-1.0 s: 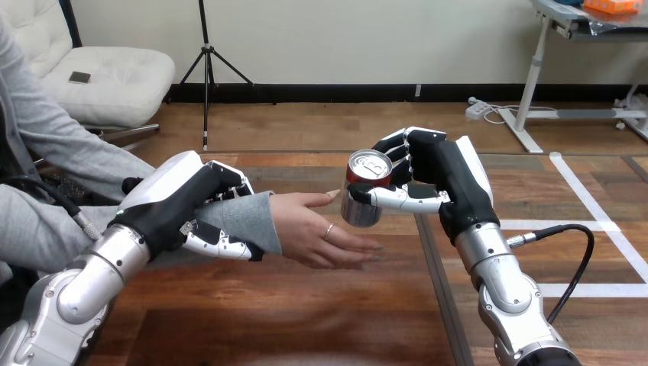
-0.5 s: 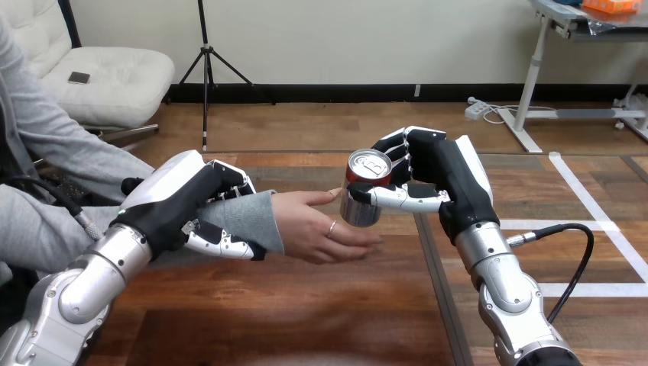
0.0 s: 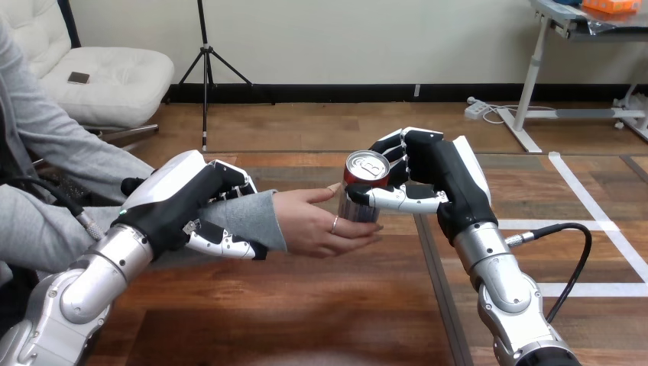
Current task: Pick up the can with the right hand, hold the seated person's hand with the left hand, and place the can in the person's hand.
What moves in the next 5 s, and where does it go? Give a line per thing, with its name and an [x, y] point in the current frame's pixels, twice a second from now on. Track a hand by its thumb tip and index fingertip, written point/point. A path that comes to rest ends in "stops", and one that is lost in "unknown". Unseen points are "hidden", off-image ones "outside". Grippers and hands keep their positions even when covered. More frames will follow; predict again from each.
left robot hand: [264, 254]/[256, 199] [265, 256]/[258, 199] [268, 257]/[260, 200] [268, 257]/[260, 200] [268, 257]/[260, 200] [267, 256]/[260, 199] [266, 255]/[259, 198] [265, 253]/[257, 195] [266, 252]/[258, 192] [269, 249]/[262, 190] [273, 247]/[267, 188]
right robot hand: [347, 190]/[370, 152] [345, 191]/[367, 153] [343, 192]/[364, 154] [342, 192]/[363, 154] [341, 193]/[363, 154] [341, 193]/[362, 154] [340, 192]/[360, 154] [342, 183]/[358, 144] [348, 171]/[358, 134] [361, 155]/[361, 124] [375, 139]/[363, 114]
human hand on the right: [340, 185]/[383, 226] [341, 186]/[384, 219] [340, 188]/[385, 217] [340, 187]/[385, 215] [339, 189]/[382, 213] [339, 189]/[380, 213] [338, 189]/[378, 213] [336, 183]/[376, 208] stops

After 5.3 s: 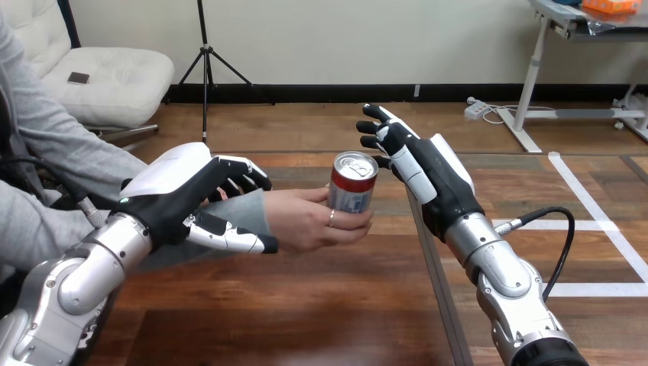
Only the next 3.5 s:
red and silver can: [351, 189] [338, 203] [321, 233] [293, 249] [260, 245] [232, 241] [218, 241] [219, 241]
left robot hand: [275, 246]/[269, 187] [281, 248]/[270, 179] [280, 253]/[266, 180] [279, 227]/[263, 158] [250, 197]/[242, 144] [225, 209]/[223, 169] [213, 231]/[217, 196] [208, 235]/[215, 200]
right robot hand: [383, 129]/[364, 108] [387, 130]/[368, 108] [395, 132]/[374, 109] [404, 141]/[379, 112] [423, 157]/[391, 129] [436, 195]/[403, 163] [449, 232]/[409, 198] [461, 233]/[415, 194]
human hand on the right: [333, 189]/[372, 212] [321, 201]/[358, 225] [306, 230]/[340, 255] [277, 242]/[309, 268] [245, 242]/[279, 263] [215, 243]/[251, 261] [202, 243]/[236, 257] [203, 243]/[237, 256]
human hand on the left: outside [214, 211]/[235, 201] [224, 219]/[237, 207] [231, 210]/[241, 200] [224, 205]/[238, 197] [221, 206]/[240, 199] stops

